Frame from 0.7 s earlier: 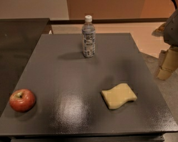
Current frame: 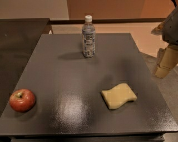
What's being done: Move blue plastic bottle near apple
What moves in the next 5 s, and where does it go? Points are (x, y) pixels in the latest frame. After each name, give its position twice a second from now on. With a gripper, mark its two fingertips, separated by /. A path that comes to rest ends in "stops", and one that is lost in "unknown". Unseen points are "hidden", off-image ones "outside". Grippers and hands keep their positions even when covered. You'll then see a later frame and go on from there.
clear plastic bottle with blue label: (89, 38) (89, 38) (89, 38) (89, 38) (89, 38) (89, 38) (89, 38) (89, 38) (88, 38) (84, 40) (77, 43)
robot gripper: (156, 76)/(152, 33) (140, 69)/(140, 36) (125, 62)/(128, 38) (110, 55)/(117, 38) (99, 50)/(107, 35) (90, 47)/(97, 33) (83, 45)/(90, 29) (82, 40)/(88, 29) (82, 36)/(86, 29) (78, 38)/(81, 30) (70, 42)/(74, 33)

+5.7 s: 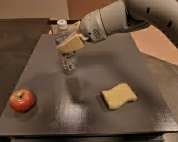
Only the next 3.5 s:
clear plastic bottle with blue label: (66, 48) (63, 53) (60, 59) (54, 68) (50, 74) (47, 78) (46, 79) (45, 79)
robot gripper: (58, 49)/(63, 37) (55, 54)/(60, 41) (52, 60)/(57, 45) (46, 70)/(51, 55) (41, 77)/(47, 61) (38, 81)/(44, 64) (36, 84)/(42, 66) (35, 83)/(41, 65)

